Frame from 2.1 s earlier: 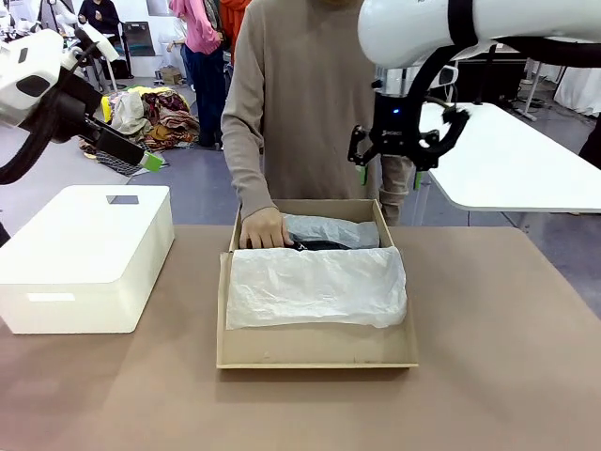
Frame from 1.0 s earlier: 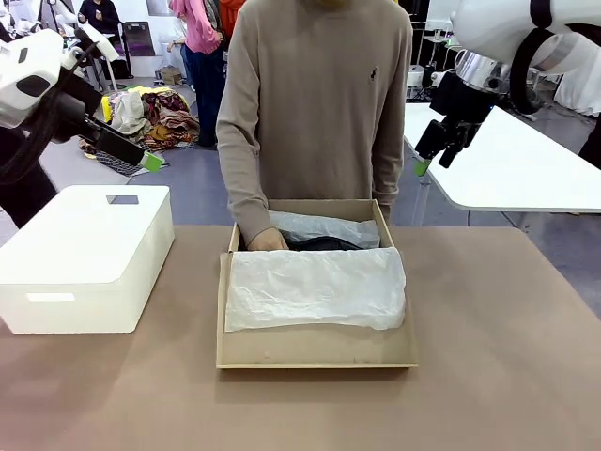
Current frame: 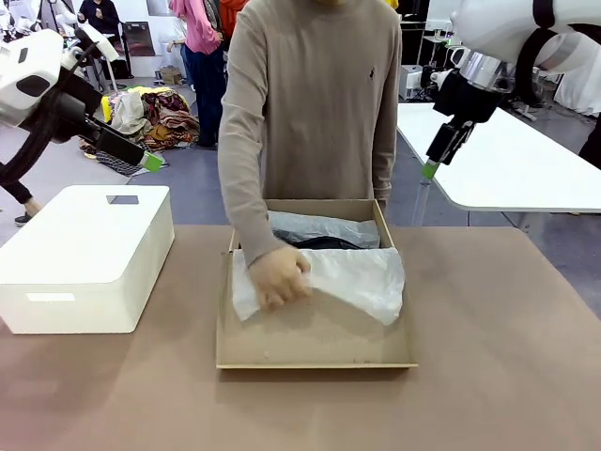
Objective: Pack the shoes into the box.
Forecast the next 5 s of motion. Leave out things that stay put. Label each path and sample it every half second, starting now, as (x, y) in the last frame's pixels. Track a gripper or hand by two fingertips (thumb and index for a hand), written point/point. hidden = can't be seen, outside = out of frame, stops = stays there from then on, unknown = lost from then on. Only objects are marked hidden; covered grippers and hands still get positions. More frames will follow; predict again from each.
white tissue paper: (318, 279) (315, 225) (315, 223) (314, 234) stops
hand on the left: (309, 269)/(306, 295) (311, 202)/(303, 211) (308, 197)/(301, 206) (297, 202)/(286, 215) (282, 183)/(276, 194) (284, 139)/(284, 152) (283, 173)/(278, 184) outside outside outside outside
hand on the right: (380, 210)/(384, 221) (376, 176)/(382, 192) (339, 177)/(336, 185) (321, 191)/(335, 218) (332, 179)/(347, 201) (365, 177)/(369, 183) (381, 203)/(381, 211) outside outside outside outside
robot's right gripper: (446, 163)/(429, 175) (457, 174)/(467, 192) (462, 189)/(471, 197) (462, 195)/(462, 196) (461, 195)/(461, 195) (460, 205)/(460, 205) (457, 228)/(457, 228) (445, 246)/(445, 246) (441, 249)/(441, 249) (440, 250)/(440, 251) (432, 262)/(432, 262)

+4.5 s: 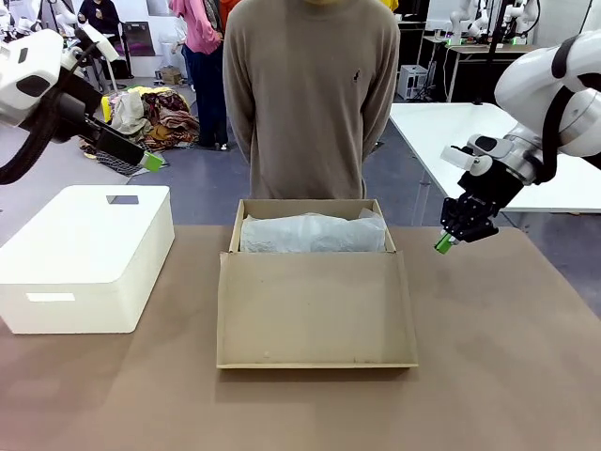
cardboard shoe box: (315, 285) (315, 285) (315, 285) (315, 285) (315, 285) (315, 285) (315, 285) (315, 277) (314, 262) (312, 238) (311, 229)
robot's right gripper: (440, 250)/(440, 251) (432, 262)/(432, 262) (428, 285)/(428, 285) (418, 292)/(418, 293) (412, 300)/(412, 301) (406, 304)/(406, 304) (401, 304)/(401, 304) (405, 299)/(405, 299) (400, 277)/(400, 277) (397, 252)/(397, 252) (393, 230)/(393, 230)

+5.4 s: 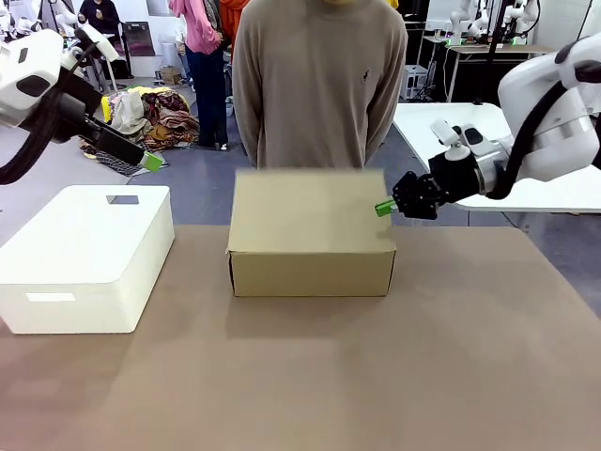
cardboard shoe box: (311, 235) (312, 247) stops
robot's left gripper: (157, 166)/(133, 148) (157, 166)/(133, 148) (157, 166)/(133, 148) (157, 166)/(133, 148) (160, 165)/(134, 148) (161, 171)/(133, 157) (163, 178)/(151, 172) (169, 176)/(168, 176) (167, 174)/(167, 174) (176, 180)/(176, 180) (210, 169)/(210, 169)
robot's right gripper: (377, 210)/(378, 210) (374, 196)/(374, 196) (374, 199)/(374, 199) (374, 199)/(374, 199) (374, 185)/(376, 189) (376, 171)/(379, 185) (387, 168)/(389, 191) (398, 171)/(398, 193) (397, 175)/(396, 196) (408, 161)/(400, 180) (436, 147)/(422, 169)

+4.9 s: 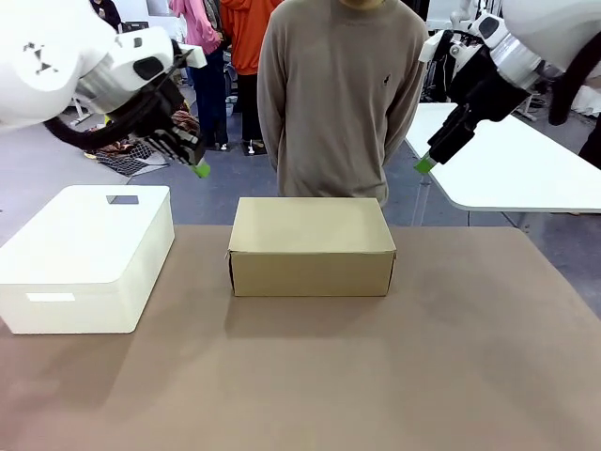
robot's left gripper: (204, 172)/(204, 172) (226, 176)/(226, 176) (243, 181)/(243, 181) (257, 186)/(257, 186) (272, 180)/(272, 180) (282, 180)/(282, 180) (282, 179)/(282, 179) (296, 184)/(296, 184) (307, 198)/(307, 198) (308, 207)/(308, 207) (306, 197)/(306, 197)
robot's right gripper: (432, 148)/(418, 169) (450, 135)/(435, 159) (459, 122)/(441, 147) stops

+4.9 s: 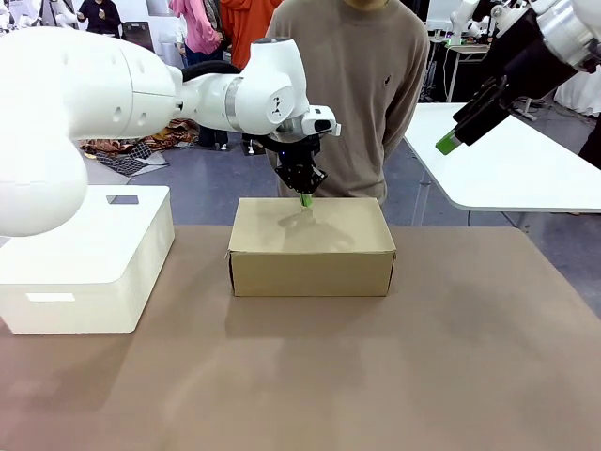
cardboard shoe box: (312, 247) (312, 247) (312, 247) (312, 247) (312, 247) (312, 247) (312, 247) (312, 247) (312, 247) (313, 245) (371, 196)
hand on the left: outside outside outside outside outside outside outside (253, 169)/(248, 178) (234, 203)/(227, 235) (242, 210)/(231, 237) (309, 169)/(314, 204)
hand on the right: outside outside outside outside outside outside outside (388, 184)/(381, 201) (393, 222)/(399, 248) (379, 210)/(392, 234) (413, 155)/(422, 173)
robot's left gripper: (307, 202)/(307, 202) (302, 187)/(302, 187) (304, 190)/(304, 190) (304, 190)/(304, 190) (301, 183)/(301, 183) (270, 189)/(260, 184) (236, 182)/(212, 165) (225, 164)/(201, 148) (223, 159)/(198, 142) stops

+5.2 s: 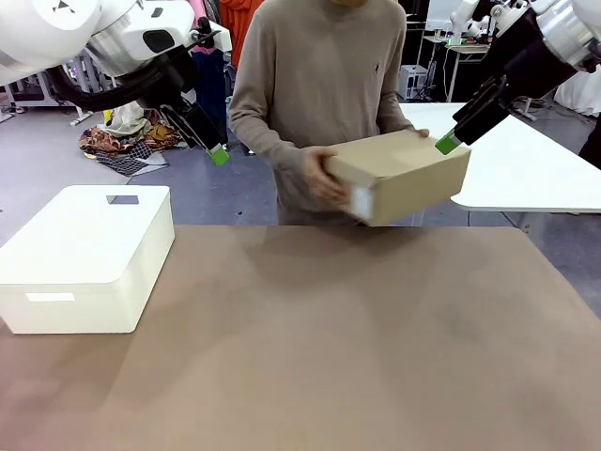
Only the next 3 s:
cardboard shoe box: (394, 176) (470, 155) (489, 162) stops
hand on the left: (336, 153)/(347, 191) (457, 145)/(475, 172) (494, 156)/(508, 181) (508, 144)/(524, 177) (386, 164)/(387, 172) (301, 224)/(291, 230) (301, 225)/(294, 232)
hand on the right: (426, 133)/(434, 148) (448, 115)/(458, 125) (454, 122)/(468, 129) (451, 120)/(466, 128) outside outside outside

